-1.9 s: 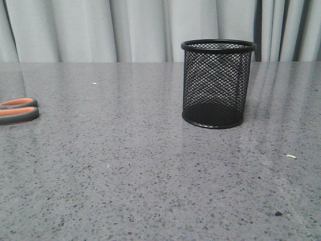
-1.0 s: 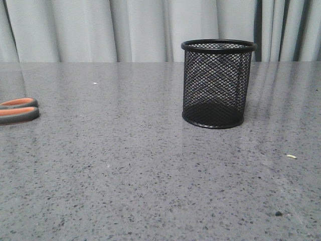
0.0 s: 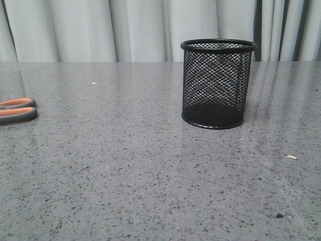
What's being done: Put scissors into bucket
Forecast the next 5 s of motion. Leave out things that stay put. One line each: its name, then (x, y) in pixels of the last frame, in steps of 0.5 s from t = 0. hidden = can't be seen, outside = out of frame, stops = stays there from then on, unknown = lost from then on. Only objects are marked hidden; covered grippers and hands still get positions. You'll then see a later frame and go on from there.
grey and orange scissors: (17, 111) (17, 111) (17, 111) (17, 111) (17, 111) (17, 111) (17, 111) (17, 112) (17, 84) (18, 7) hidden

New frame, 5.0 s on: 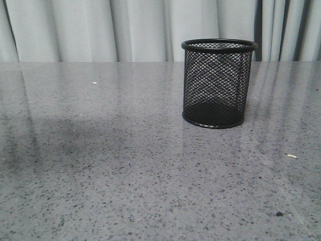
grey and orange scissors: hidden hidden hidden hidden hidden hidden hidden (231, 20) (233, 36) (242, 40) (244, 40)

